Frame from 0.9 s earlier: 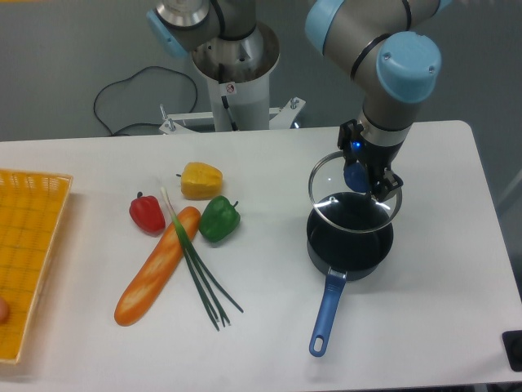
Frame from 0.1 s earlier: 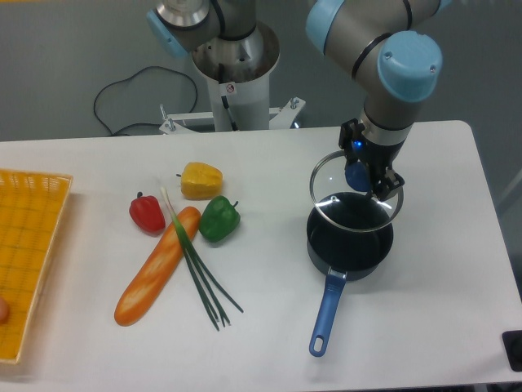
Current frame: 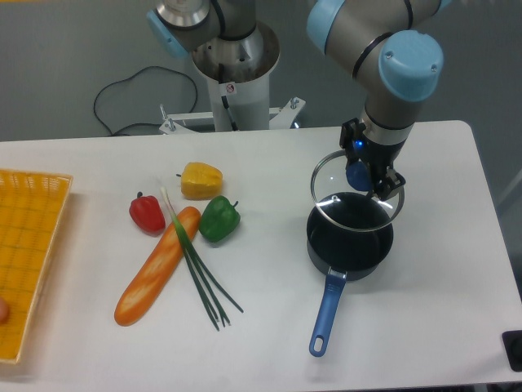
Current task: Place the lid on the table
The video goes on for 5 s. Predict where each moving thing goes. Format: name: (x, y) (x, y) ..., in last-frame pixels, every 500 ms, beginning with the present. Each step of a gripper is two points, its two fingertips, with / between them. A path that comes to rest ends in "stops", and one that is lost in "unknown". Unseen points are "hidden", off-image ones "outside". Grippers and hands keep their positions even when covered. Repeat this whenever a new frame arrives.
glass lid with blue knob: (357, 190) (365, 186) (383, 179) (400, 176) (417, 174) (433, 180) (435, 188) (430, 197) (425, 203) (421, 204) (417, 203)
gripper: (370, 194)/(352, 171) (376, 190)/(359, 167) (393, 184)/(378, 160) (408, 180)/(394, 155) (426, 179)/(412, 155) (447, 186)/(433, 163) (450, 193)/(436, 170) (440, 202)/(428, 179) (436, 209)/(425, 186) (432, 210)/(420, 187) (428, 209)/(417, 187)

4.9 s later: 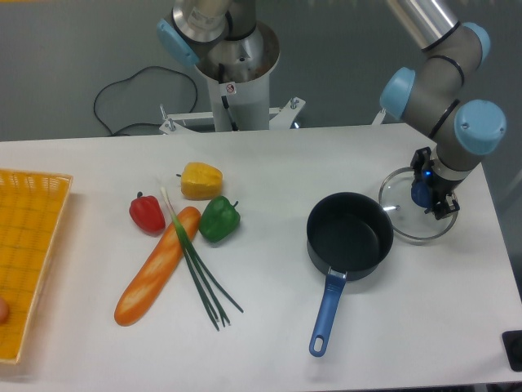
gripper: (428, 209)/(417, 187) (427, 209)/(416, 187) (424, 209)/(413, 187) (422, 209)/(411, 187) (422, 210)/(411, 187) (422, 210)/(411, 186) (422, 210)/(410, 185) (422, 208)/(410, 182) (443, 213)/(424, 177) (450, 211)/(424, 176) (444, 197)/(415, 163)

